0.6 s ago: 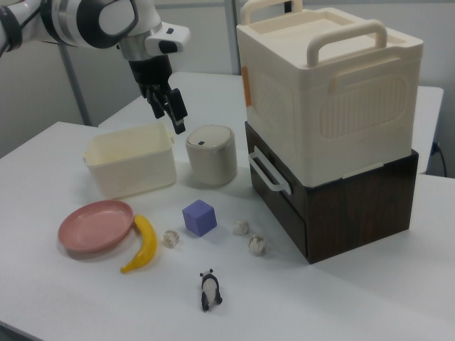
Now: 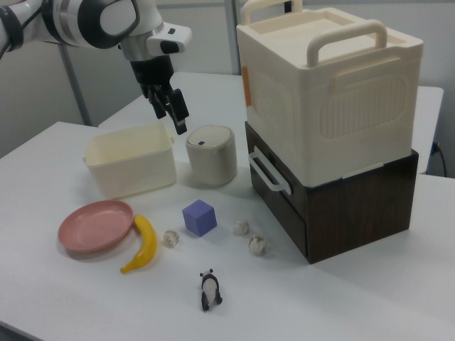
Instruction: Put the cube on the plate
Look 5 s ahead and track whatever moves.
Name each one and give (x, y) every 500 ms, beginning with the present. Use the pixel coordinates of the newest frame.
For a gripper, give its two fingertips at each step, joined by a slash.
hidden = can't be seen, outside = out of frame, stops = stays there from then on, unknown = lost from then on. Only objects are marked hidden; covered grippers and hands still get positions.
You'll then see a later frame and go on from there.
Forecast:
gripper: (182, 132)/(163, 118) (185, 134)/(163, 122) (186, 155)/(161, 148) (214, 185)/(184, 177) (230, 196)/(202, 187) (213, 201)/(189, 191) (203, 206)/(180, 197) (204, 216)/(182, 207) (207, 204)/(185, 195) (210, 205)/(188, 196) (209, 217)/(188, 208)

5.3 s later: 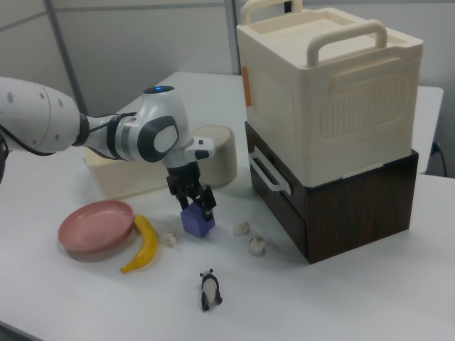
purple cube: (198, 219) (189, 215) (174, 210) (125, 205) (113, 215) (101, 225) (90, 234) stops
gripper: (209, 220)/(188, 210) (204, 221)/(192, 215) (185, 211)/(172, 206) (131, 206)/(118, 202) (102, 212)/(93, 207) (107, 208)/(97, 201) (105, 205)/(93, 196) (123, 183)/(110, 173) (160, 142)/(141, 130) (175, 138)/(149, 127) (180, 137)/(151, 125)

